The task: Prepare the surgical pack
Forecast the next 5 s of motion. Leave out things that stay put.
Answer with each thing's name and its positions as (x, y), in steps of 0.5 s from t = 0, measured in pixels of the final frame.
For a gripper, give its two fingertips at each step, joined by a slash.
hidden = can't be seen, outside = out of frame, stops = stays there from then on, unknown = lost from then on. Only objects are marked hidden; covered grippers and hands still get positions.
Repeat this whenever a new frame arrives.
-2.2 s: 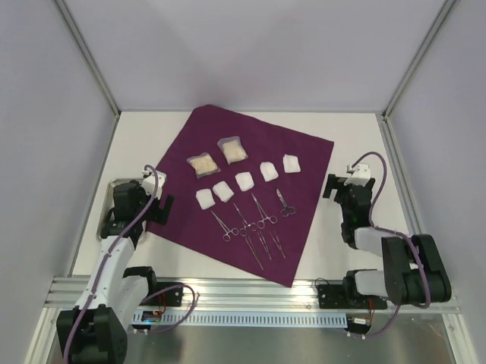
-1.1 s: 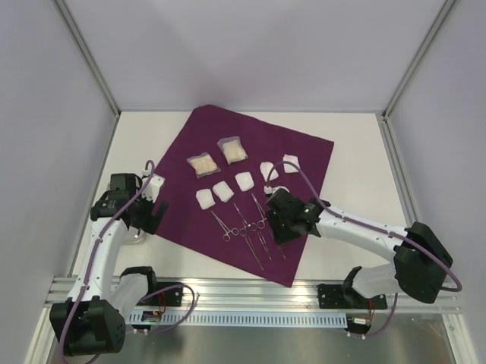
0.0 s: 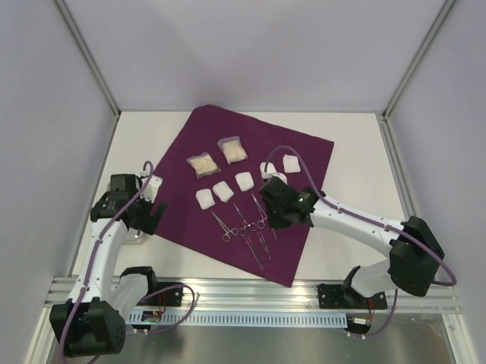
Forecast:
short steel tweezers: (273, 226) (193, 184) (172, 189) (188, 183) hidden hidden hidden hidden hidden hidden (117, 212)
robot's left gripper: (129, 217)/(153, 227) (89, 218)/(117, 219) (140, 206)/(153, 213) (162, 181)/(170, 191) (174, 181)/(181, 195) (172, 181)/(178, 193) (174, 188)/(174, 189) (171, 187)/(171, 187) (163, 192)/(163, 192) (116, 205)/(116, 205) (112, 219)/(112, 219)
robot's right gripper: (271, 226)/(271, 226) (177, 183)/(177, 183) (175, 191)/(175, 191) (190, 182)/(190, 182) (186, 182)/(186, 182) (181, 185)/(181, 185) (177, 185)/(177, 185) (175, 184)/(177, 187) (186, 187)/(191, 195) (201, 186)/(207, 192) (205, 190)/(212, 194)

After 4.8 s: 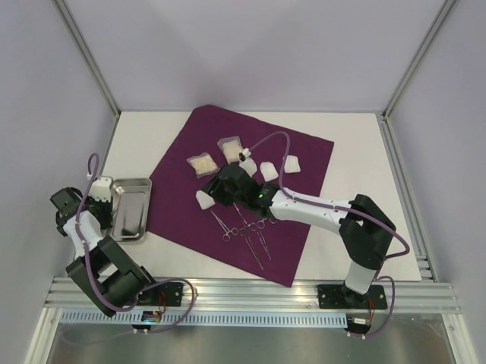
medium steel tweezers: (264, 245) (264, 245) (264, 245) (264, 245) (264, 245) (264, 245) (261, 240) (243, 211) (235, 197) hidden hidden
robot's left gripper: (111, 218)/(111, 218) (113, 222)/(113, 222) (112, 223)/(115, 223) (109, 219)/(119, 220) (111, 217)/(123, 218) (114, 217)/(126, 218) (128, 213)/(138, 215) (188, 195)/(196, 208) (207, 200)/(212, 218) (215, 191)/(219, 208) (221, 193)/(223, 205)
robot's right gripper: (203, 188)/(210, 193) (211, 194)/(217, 198) (218, 191)/(225, 194) (250, 204)/(261, 204) (262, 239)/(271, 235) (262, 242)/(264, 241) (263, 239)/(263, 239) (248, 194)/(248, 194) (236, 195)/(236, 195) (229, 195)/(229, 195) (226, 194)/(226, 194)

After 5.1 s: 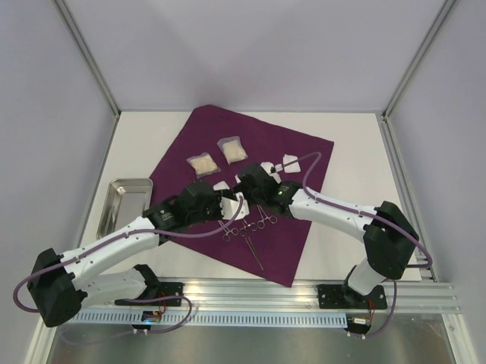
robot's left gripper: (220, 196)/(222, 205) (218, 196)/(218, 196) (208, 190)/(208, 190) (138, 184)/(138, 184) (125, 211)/(125, 211) (124, 220)/(124, 220) (118, 219)/(118, 219) (117, 219)/(121, 219) (117, 210)/(126, 211) (124, 215)/(133, 216) (129, 215)/(137, 216)
robot's right gripper: (225, 194)/(225, 194) (224, 194)/(224, 194) (226, 187)/(231, 199) (247, 184)/(253, 195) (255, 188)/(262, 196) (265, 189)/(273, 198) (274, 188)/(281, 197) (267, 195)/(277, 201) (244, 252)/(257, 246) (250, 256)/(258, 251) (253, 244)/(253, 244)

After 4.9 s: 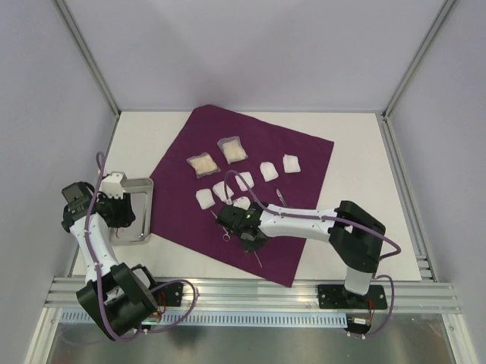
long steel tweezers: (254, 251) (244, 218) (235, 194) hidden hidden hidden hidden (121, 215) stops
robot's left gripper: (126, 216)/(135, 217) (178, 190)/(187, 199) (211, 198)/(216, 216) (221, 193)/(225, 207) (223, 194)/(225, 200) (223, 194)/(223, 194) (197, 183)/(197, 183) (120, 202)/(120, 202) (126, 220)/(126, 220) stops
robot's right gripper: (253, 247)/(253, 247) (253, 195)/(253, 195) (240, 192)/(240, 192) (234, 192)/(234, 192) (231, 191)/(231, 191) (230, 191)/(230, 191) (236, 181)/(241, 191) (240, 183)/(247, 190) (245, 185)/(253, 191) (249, 186)/(256, 191) (253, 185)/(261, 190)

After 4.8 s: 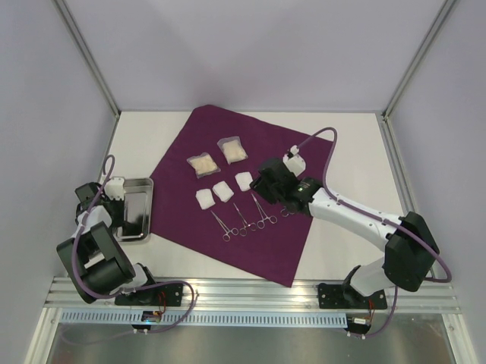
steel scissors: (285, 204) (285, 204) (285, 204) (285, 204) (285, 204) (285, 204) (283, 204) (283, 204) (283, 202) (272, 195) (252, 197)
robot's left gripper: (122, 221)/(122, 221) (121, 220)/(124, 221) (124, 227)/(129, 228) (123, 222)/(131, 223) (125, 225)/(133, 225) (126, 225)/(134, 225) (125, 223)/(134, 224) (124, 221)/(133, 221) (127, 221)/(135, 222) (174, 194)/(182, 202) (219, 197)/(225, 208)
robot's right gripper: (252, 184)/(259, 190) (256, 185)/(263, 191) (258, 185)/(267, 191) (276, 193)/(288, 193) (277, 196)/(286, 194) (278, 199)/(286, 197) (279, 201)/(282, 200) (281, 201)/(282, 201) (284, 197)/(284, 197) (273, 187)/(273, 187) (254, 189)/(255, 189)

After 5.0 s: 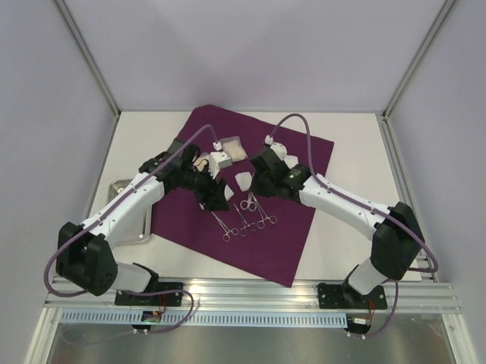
steel scissors: (250, 197) (248, 196) (246, 195) (245, 195) (252, 203) (239, 196) (199, 176) (153, 188) (140, 200) (137, 203) (131, 204)
robot's left gripper: (223, 198)/(229, 208) (234, 201)/(239, 209) (238, 205)/(241, 210) (239, 205)/(241, 209) (240, 206)/(240, 206) (228, 199)/(228, 199) (183, 182)/(183, 182) (140, 198)/(140, 198) (132, 208)/(132, 208) (130, 210)/(130, 210) (119, 211)/(119, 211)
robot's right gripper: (252, 189)/(253, 189) (249, 188)/(250, 188) (248, 186)/(248, 186) (247, 187)/(247, 187) (245, 187)/(245, 187) (266, 180)/(266, 180) (282, 198)/(283, 198) (279, 207)/(280, 207) (274, 211)/(275, 211) (274, 211)/(274, 211) (272, 207)/(272, 207)

